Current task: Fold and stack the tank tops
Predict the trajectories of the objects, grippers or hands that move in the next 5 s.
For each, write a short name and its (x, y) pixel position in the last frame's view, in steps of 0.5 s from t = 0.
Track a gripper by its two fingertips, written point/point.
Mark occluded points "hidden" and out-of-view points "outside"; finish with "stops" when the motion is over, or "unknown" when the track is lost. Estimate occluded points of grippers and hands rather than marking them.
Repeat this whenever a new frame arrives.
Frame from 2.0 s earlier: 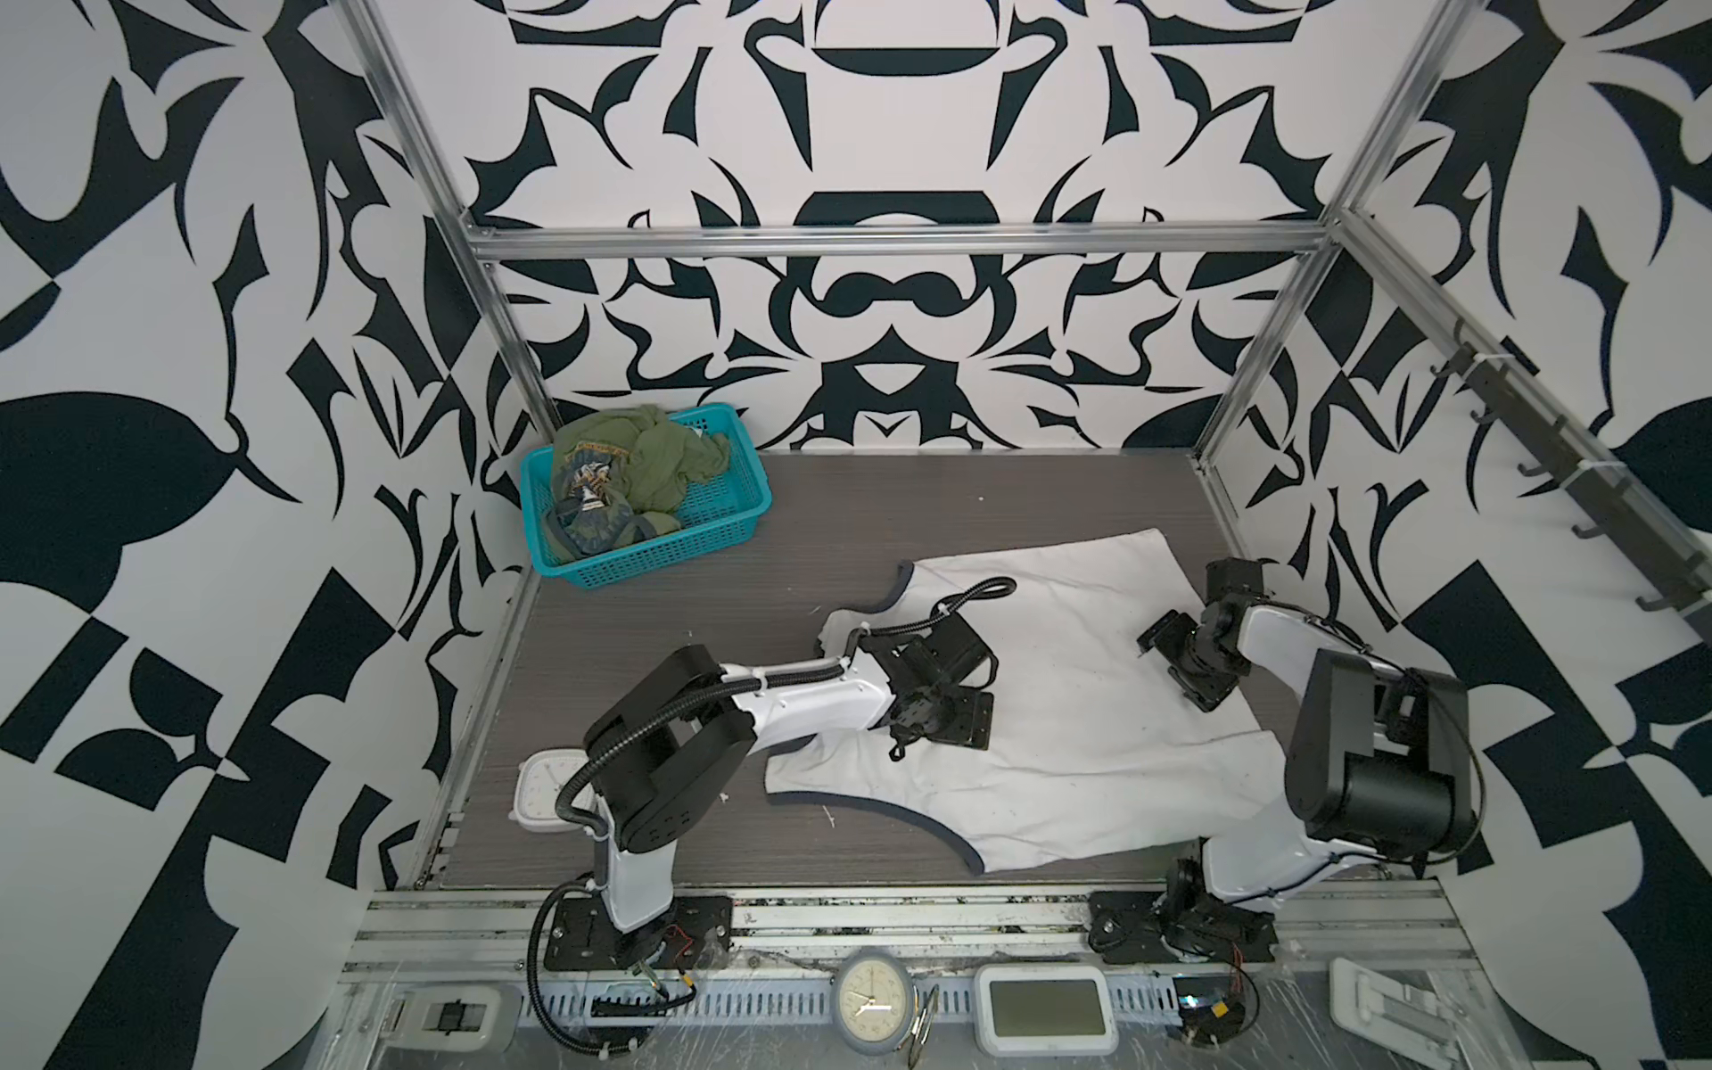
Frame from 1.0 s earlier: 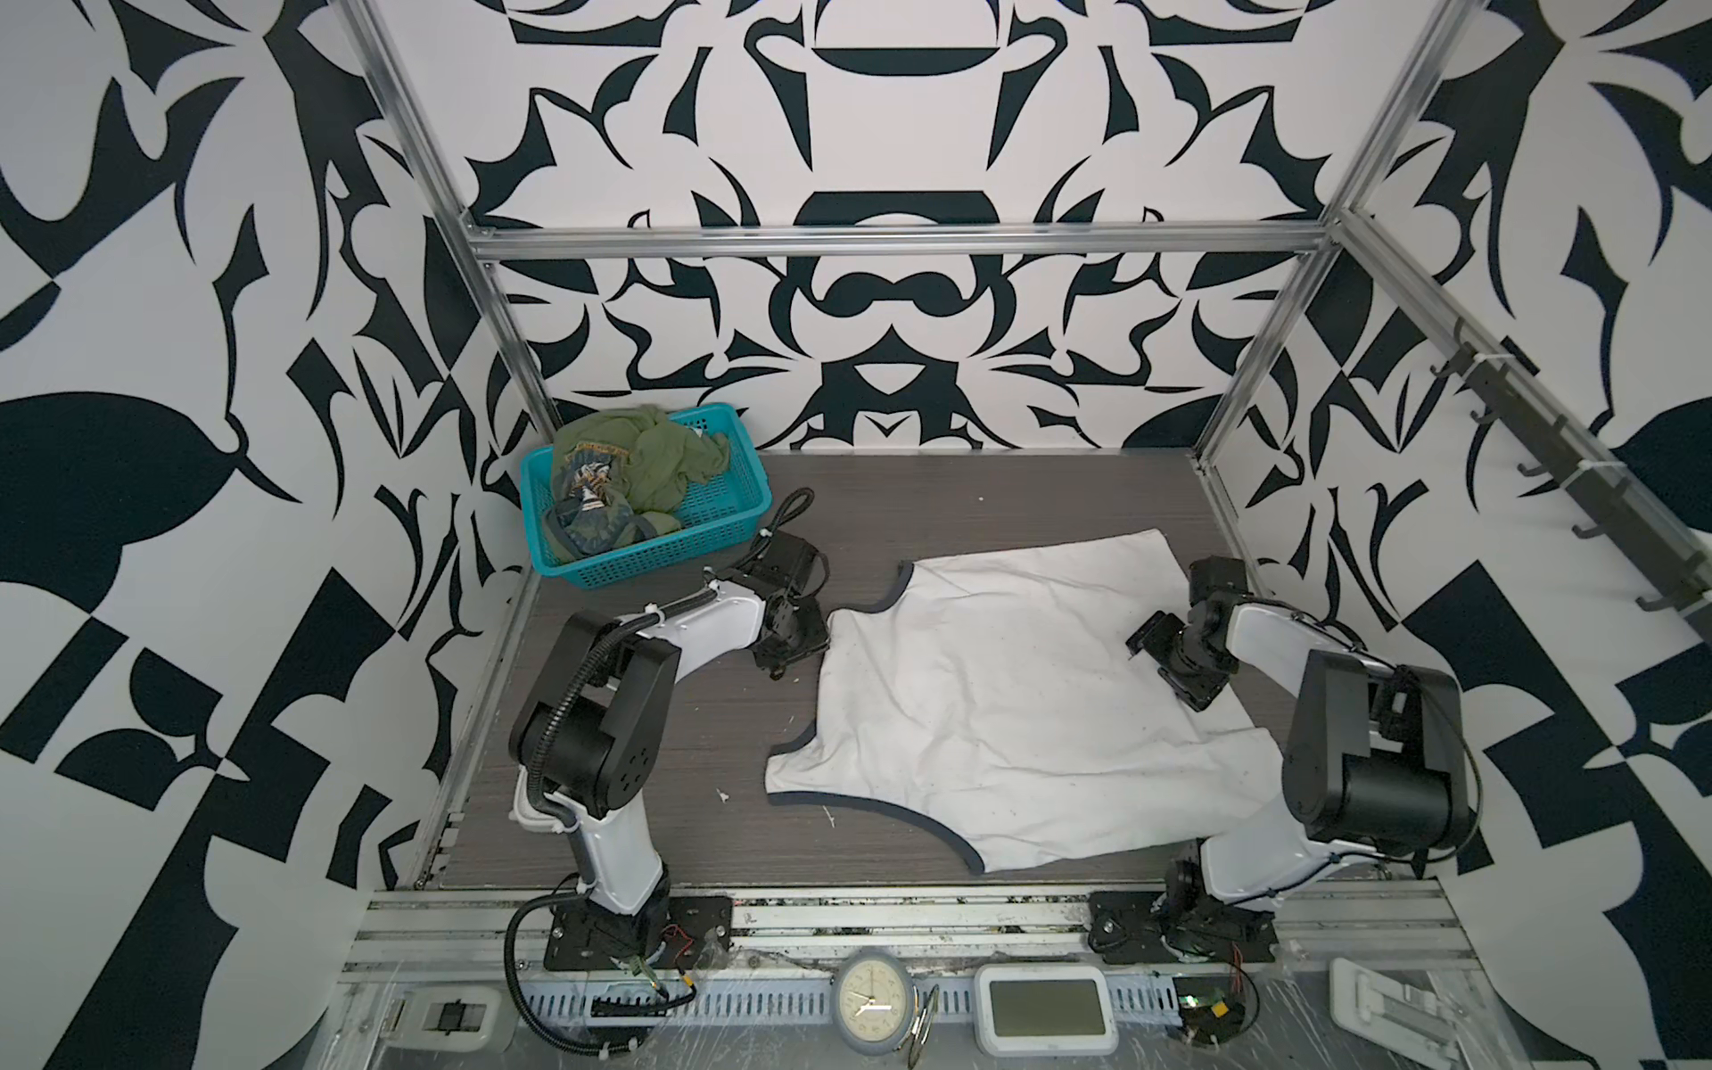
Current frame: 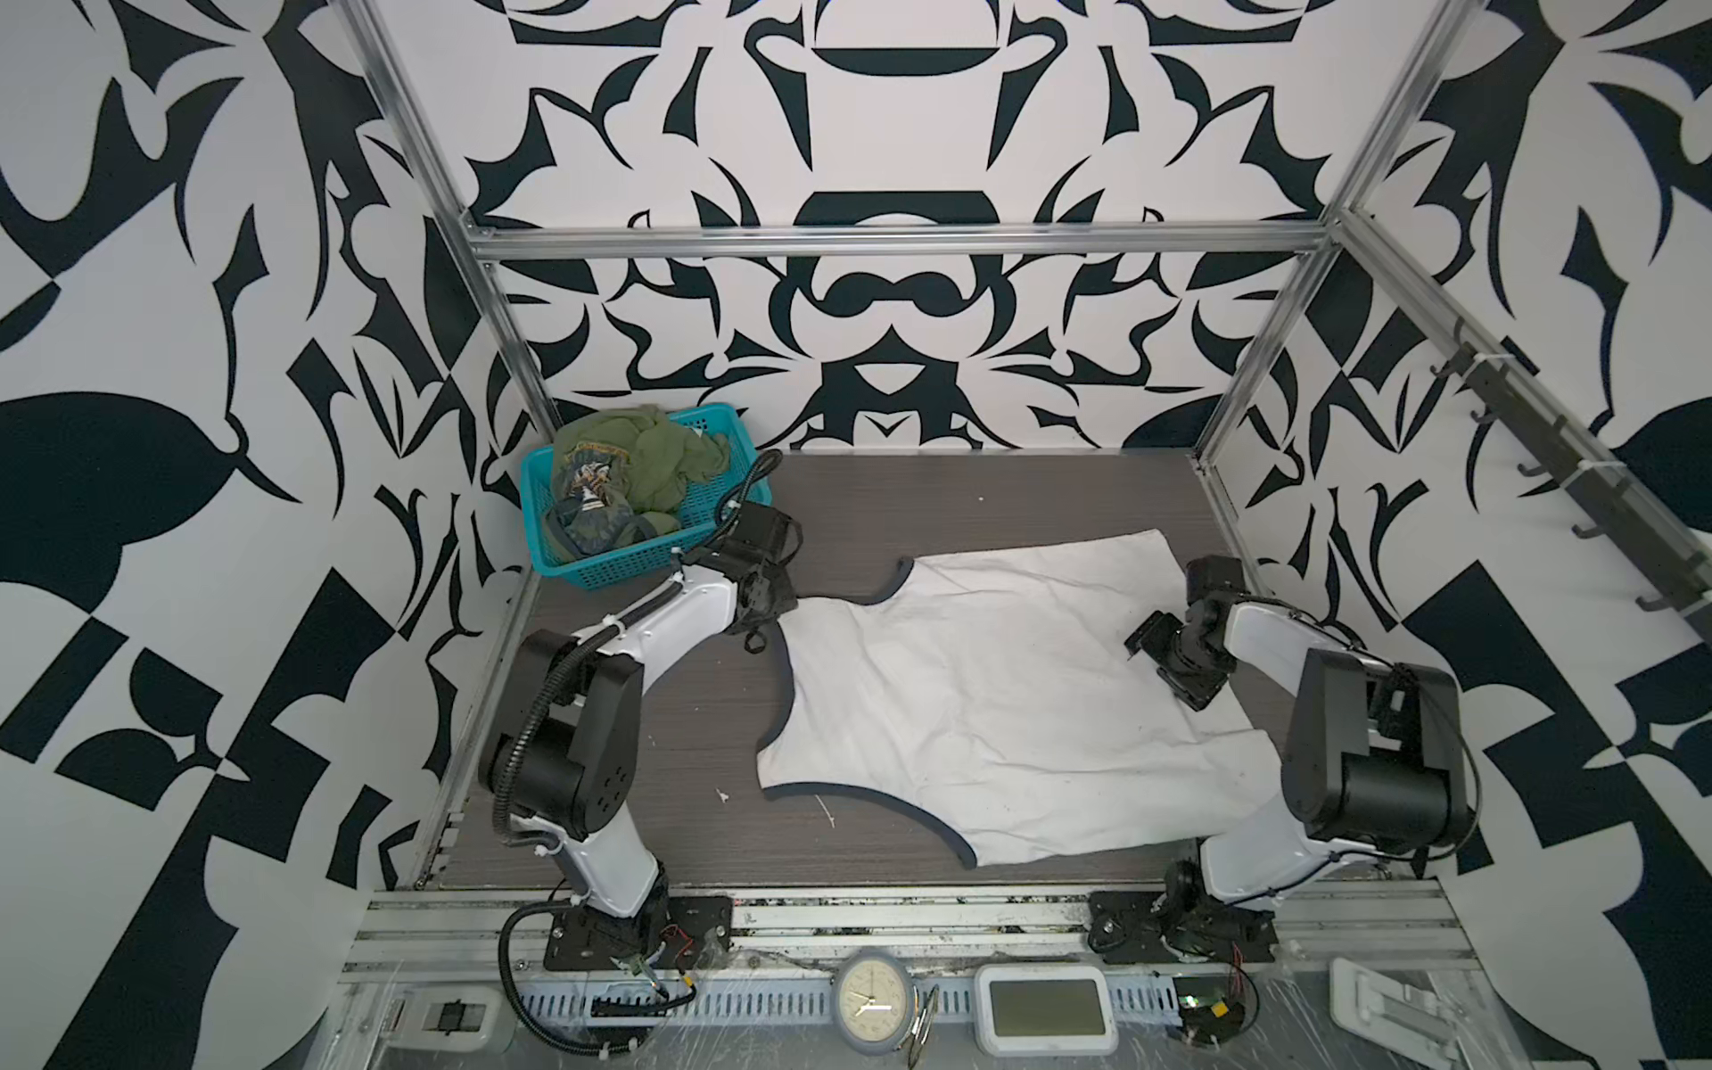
white tank top with navy trim: (1017, 698) (1003, 695) (1003, 695) (987, 693) (959, 690) stops
robot's left gripper: (765, 605)/(766, 605) (707, 629)/(737, 618) (840, 626)/(880, 618) (790, 705)/(830, 693) (721, 692)/(761, 673) (802, 551)/(846, 539) (839, 530)/(877, 521) (839, 538)/(871, 530) (854, 538)/(869, 534) (863, 538)/(864, 538) (864, 510)/(865, 509)
robot's right gripper: (1132, 653)/(1174, 692) (1102, 626)/(1146, 660) (1074, 570)/(1115, 598) (1064, 582)/(1104, 609) (1026, 581)/(1067, 605) (1069, 493)/(1108, 514) (1103, 514)/(1139, 536) (1095, 516)/(1128, 535) (1092, 523)/(1116, 535) (1098, 532)/(1100, 533) (1117, 513)/(1119, 514)

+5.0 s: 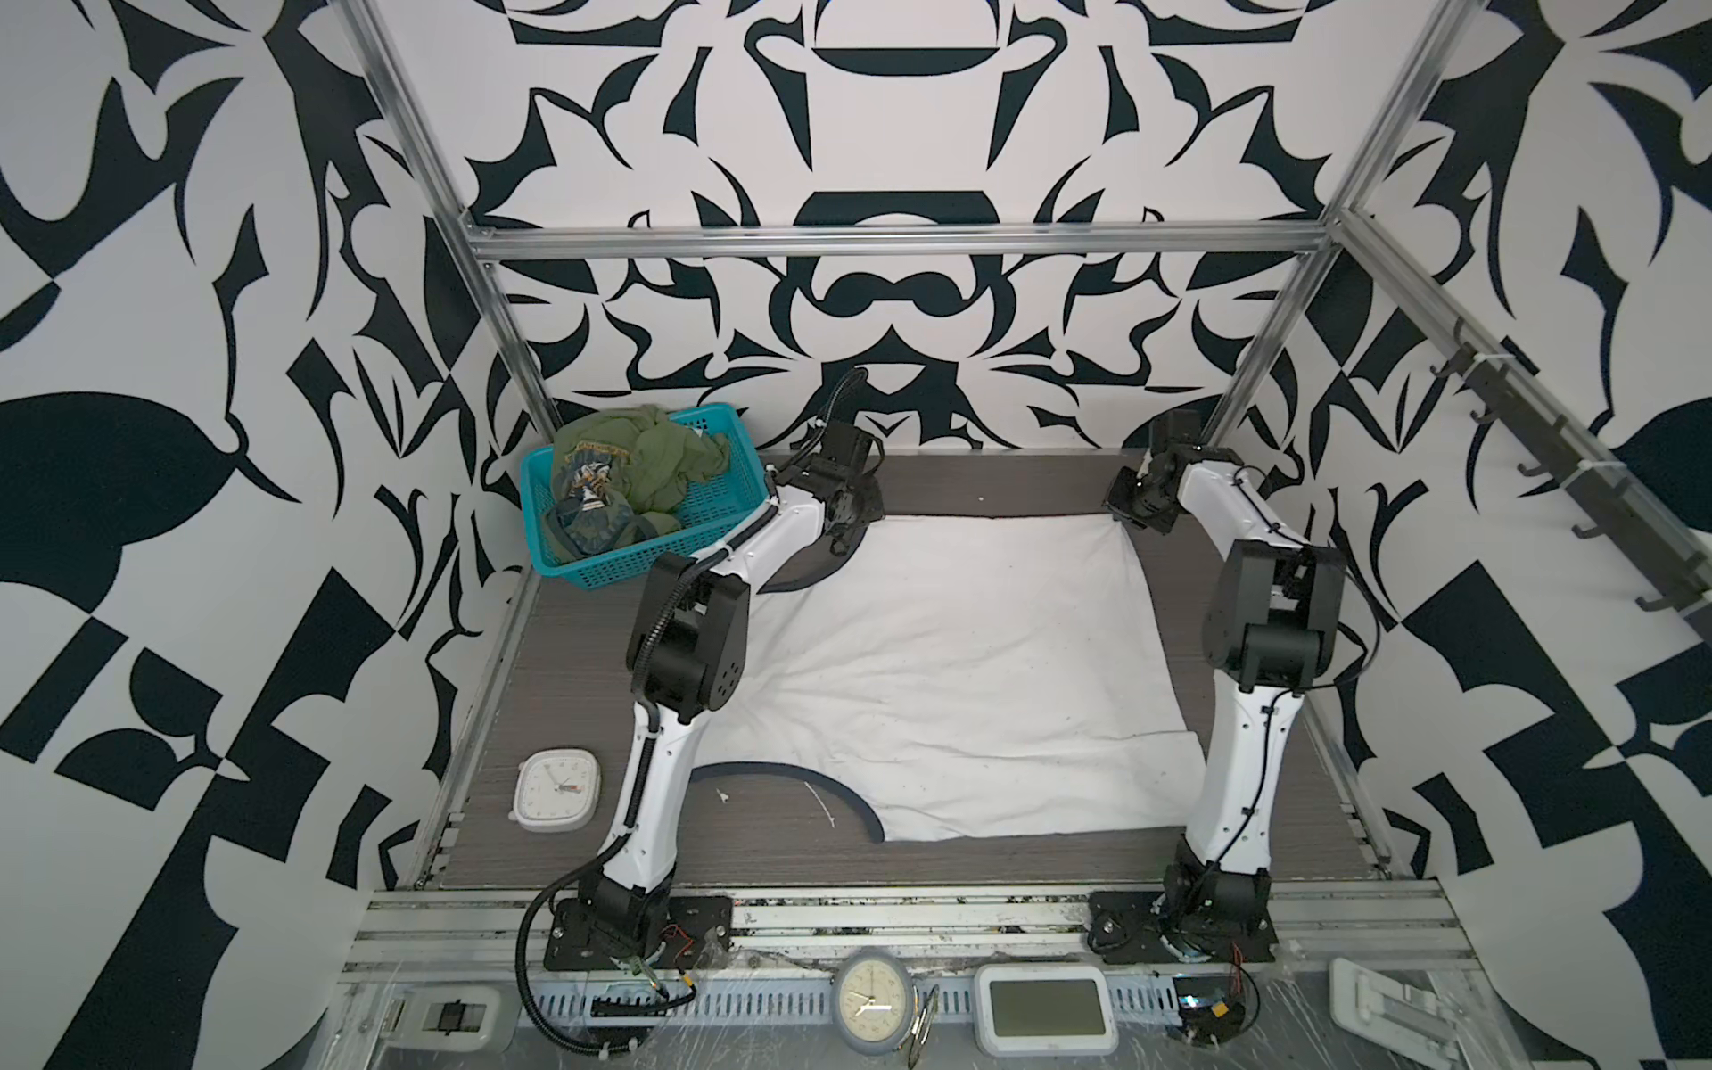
robot's left gripper: (864, 510)/(865, 509) (867, 539)/(868, 539) (873, 591)/(874, 591) (861, 633)/(879, 631) (889, 602)/(911, 600) (869, 650)/(890, 648) stops
robot's right gripper: (1117, 513)/(1119, 514) (1130, 538)/(1131, 539) (1144, 567)/(1145, 568) (1167, 575)/(1193, 603) (1087, 555)/(1116, 577) (1126, 579)/(1153, 603) (1126, 588)/(1151, 607) (1140, 594)/(1150, 601) (1143, 584)/(1151, 589) (1141, 596)/(1153, 603) (1146, 598)/(1147, 599)

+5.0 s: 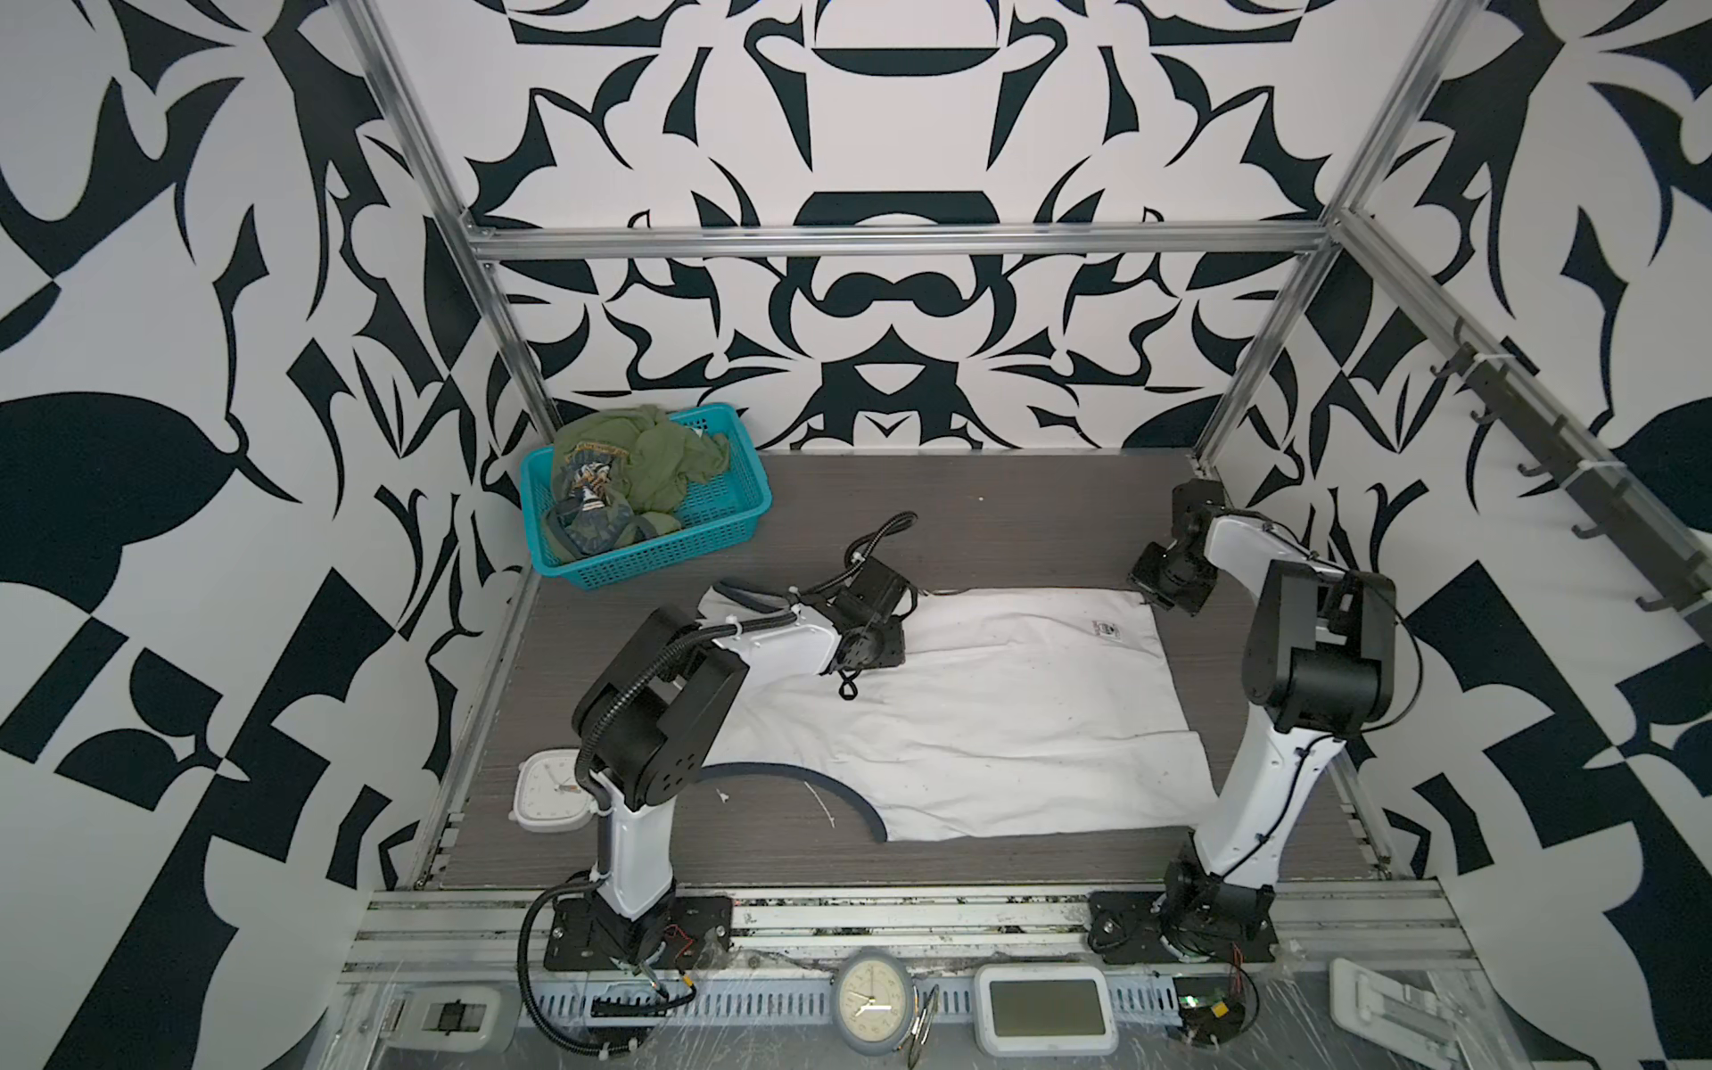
white tank top with navy trim: (955, 709) (955, 709) (955, 709) (965, 711) (987, 716) (1009, 720) stops
robot's left gripper: (870, 649)/(891, 647) (871, 650)/(892, 648) (871, 650)/(896, 648) (874, 653)/(900, 650) (908, 663)/(941, 661) (752, 623)/(788, 603) (746, 621)/(779, 603) (751, 617)/(773, 605) (755, 618)/(757, 617) (759, 620)/(761, 619) (751, 665)/(753, 664)
robot's right gripper: (1146, 598)/(1147, 599) (1144, 576)/(1144, 577) (1142, 564)/(1172, 581) (1073, 613)/(1100, 631) (1131, 594)/(1155, 616) stops

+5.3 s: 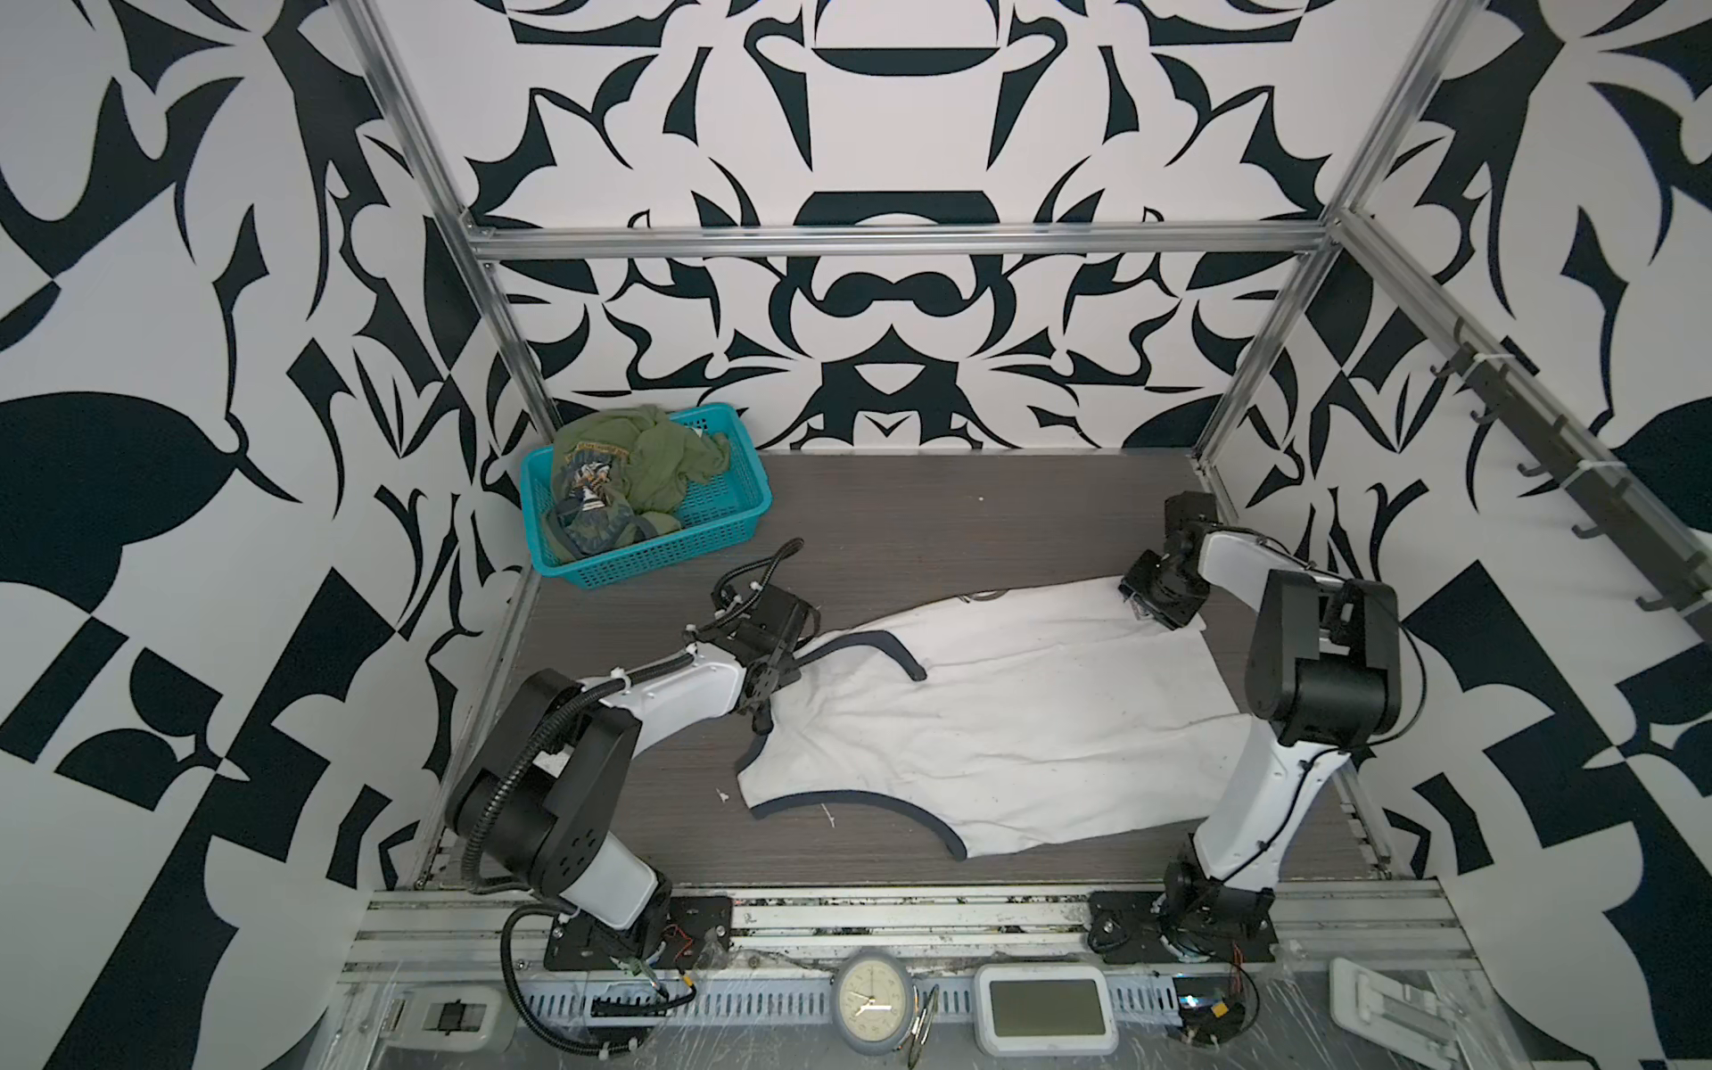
white tank top with navy trim: (1011, 720) (1011, 720) (1011, 720) (1011, 720) (1007, 725) (1006, 728) (1006, 728) (1004, 724) (979, 720) (969, 698) (968, 693)
robot's left gripper: (758, 671)/(760, 670) (752, 645)/(755, 644) (752, 648)/(754, 647) (750, 649)/(752, 648) (743, 645)/(746, 644) (726, 665)/(742, 655) (751, 631)/(776, 617) (748, 657)/(763, 648) (725, 635)/(736, 626) (699, 618)/(713, 605) (770, 621)/(803, 605)
robot's right gripper: (1125, 594)/(1151, 614) (928, 628)/(959, 625) (913, 674)/(940, 665) (927, 671)/(927, 671) (930, 679)/(931, 679) (914, 711)/(940, 701) (944, 628)/(976, 627) (972, 612)/(1000, 618) (983, 609)/(1011, 617) (969, 567)/(998, 576) (1019, 615)/(1056, 625)

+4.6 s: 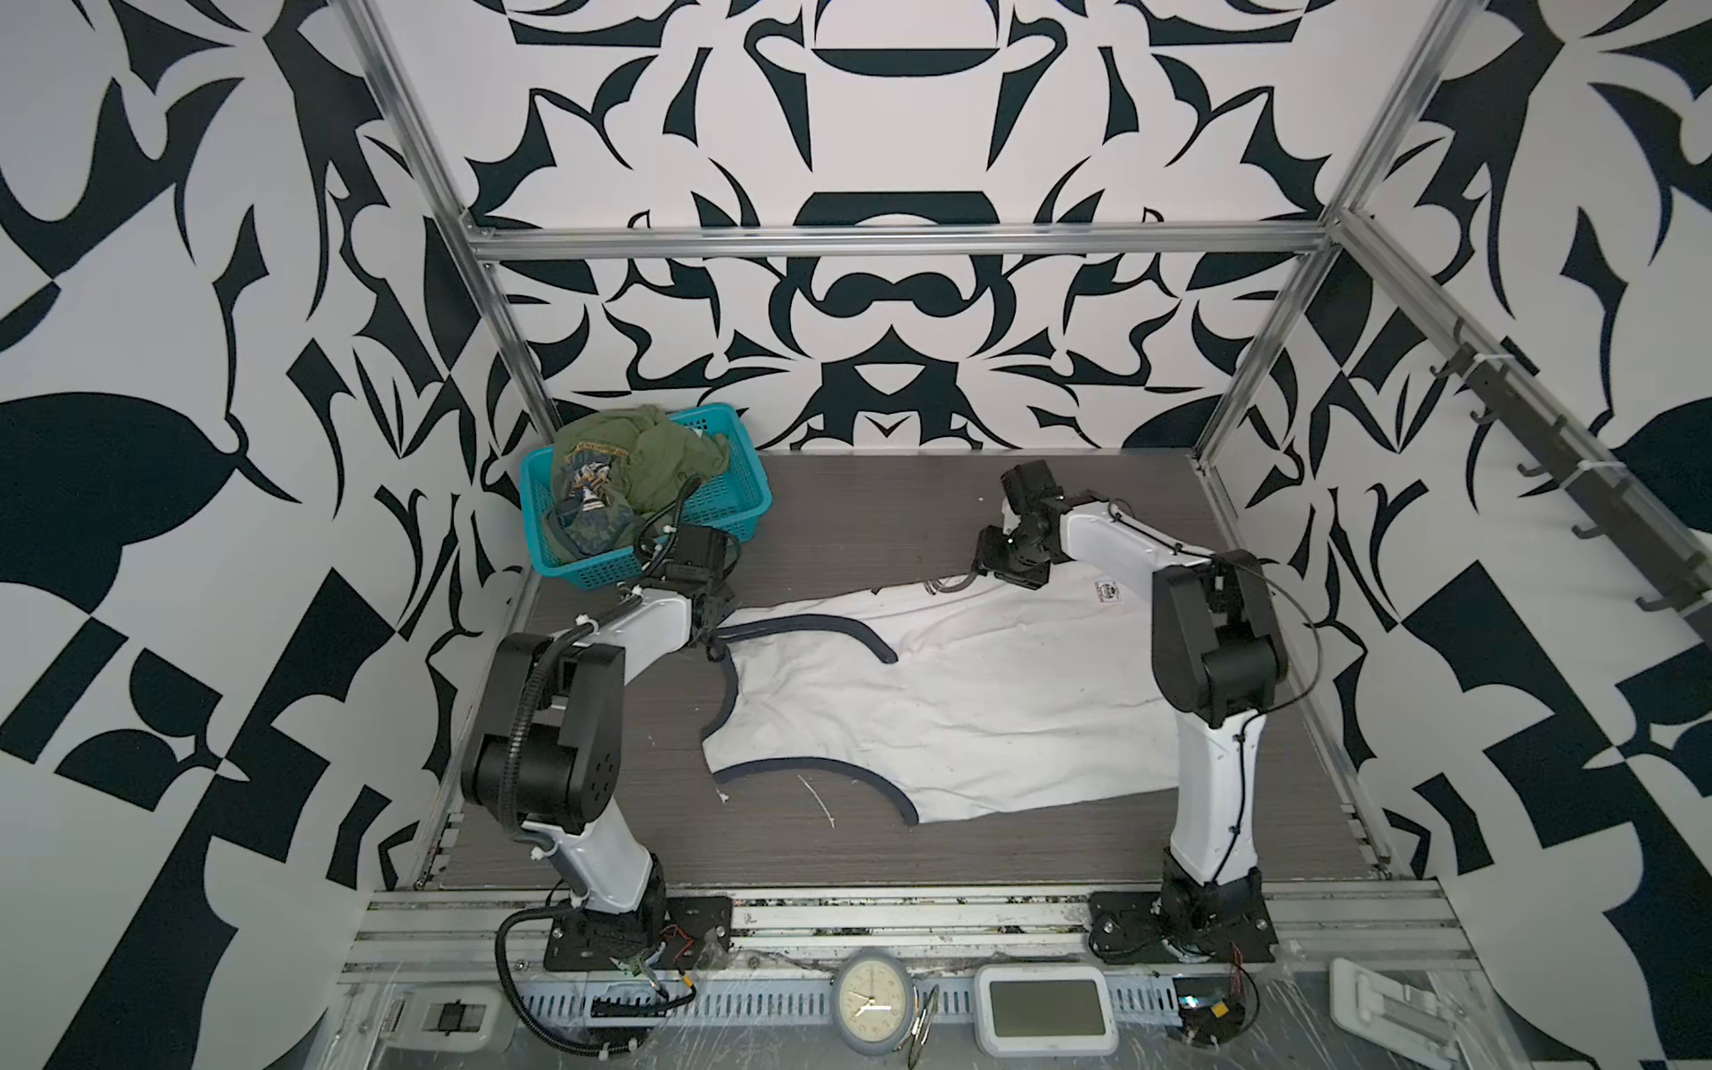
white tank top with navy trim: (968, 693) (968, 693) (964, 687) (947, 666) (947, 666) (947, 666) (946, 664) (943, 660) (939, 656) (933, 640) (928, 629)
robot's left gripper: (695, 618)/(713, 602) (805, 629)/(840, 615) (858, 619)/(891, 609) (839, 601)/(881, 591) (882, 715)/(924, 731) (883, 770)/(917, 791) (887, 782)/(903, 793) (888, 782)/(896, 787) (892, 761)/(895, 763) (893, 657)/(896, 658) (874, 631)/(882, 633)
robot's right gripper: (974, 566)/(1005, 576) (1027, 646)/(1064, 657) (1033, 678)/(1070, 691) (1060, 635)/(1096, 651) (1162, 706)/(1200, 735) (1188, 730)/(1220, 766) (1176, 736)/(1200, 767) (1185, 739)/(1188, 742) (1187, 710)/(1188, 712) (1154, 632)/(1155, 633) (1135, 599)/(1137, 602)

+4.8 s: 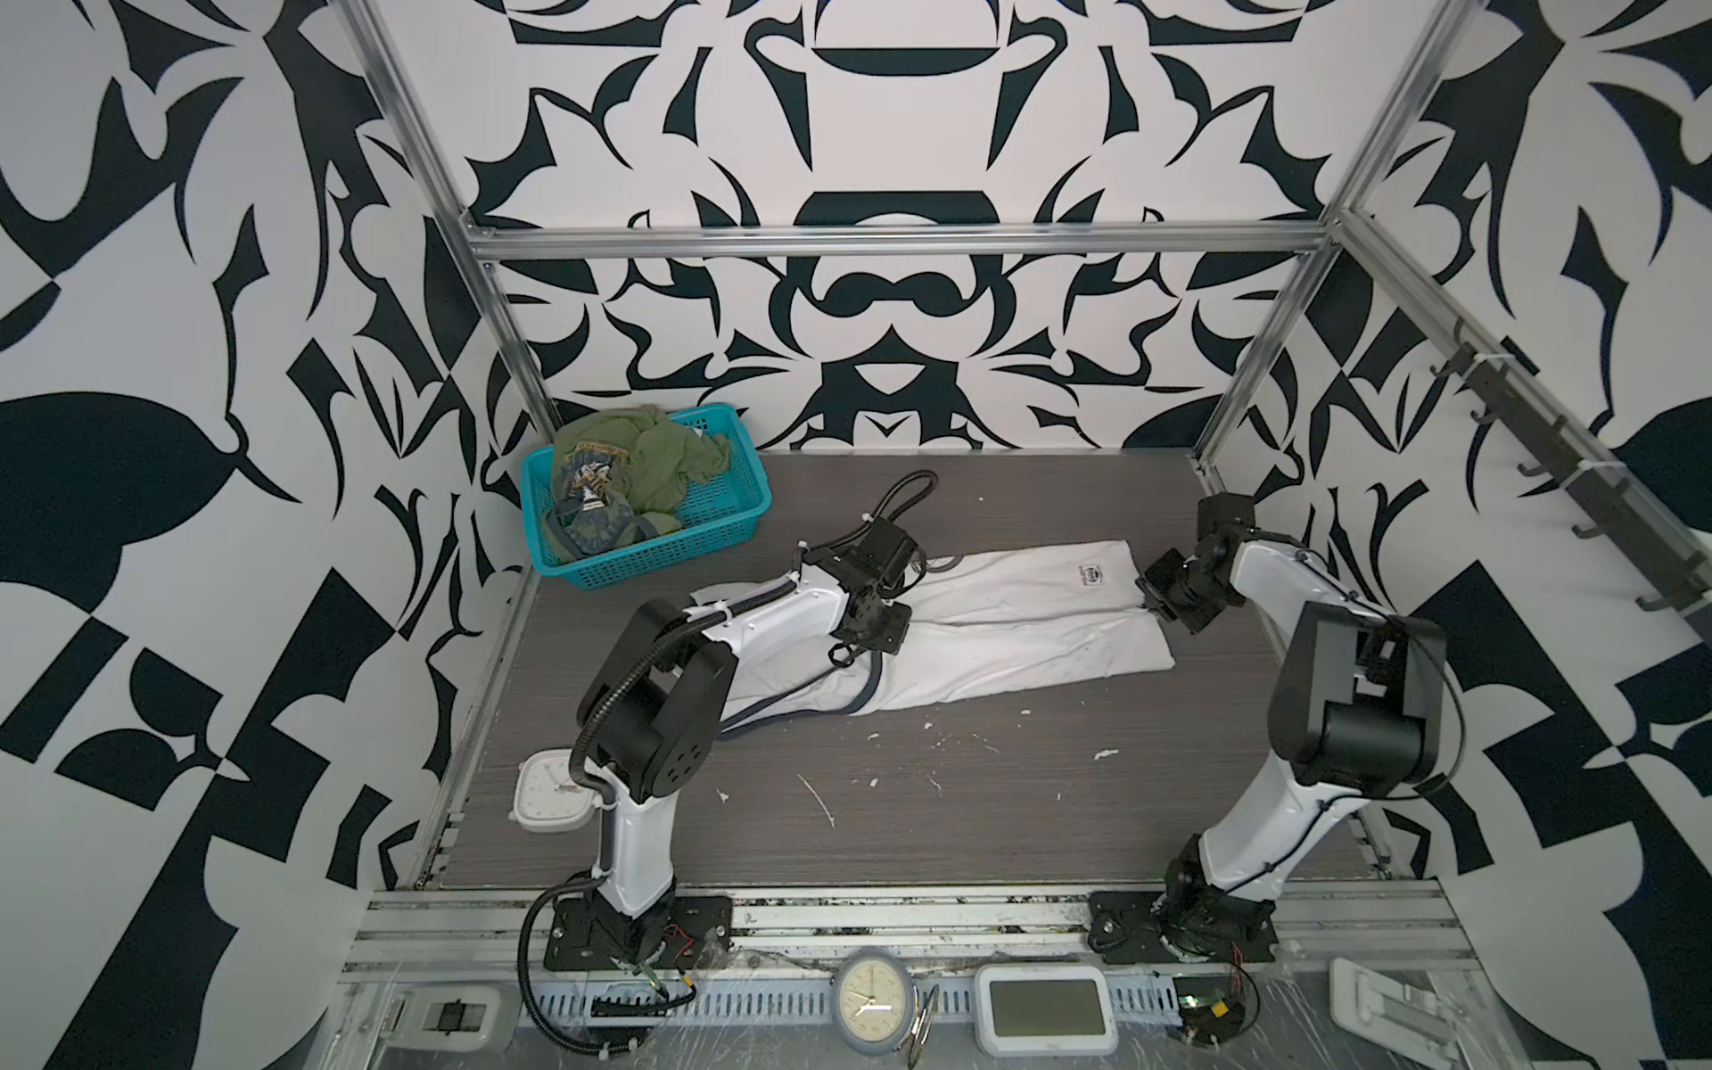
robot's left gripper: (883, 636)/(886, 637) (856, 618)/(887, 623) (899, 626)/(922, 629) (865, 631)/(880, 631) (853, 624)/(889, 622) (692, 698)/(727, 681) (688, 711)/(715, 690) (702, 670)/(703, 669) (681, 668)/(696, 655) (676, 737)/(700, 722) (686, 702)/(706, 692)
robot's right gripper: (1145, 604)/(1146, 605) (1129, 590)/(1152, 612) (1073, 583)/(1101, 599) (1132, 602)/(1150, 614) (1105, 573)/(1130, 586) (1033, 618)/(1059, 627) stops

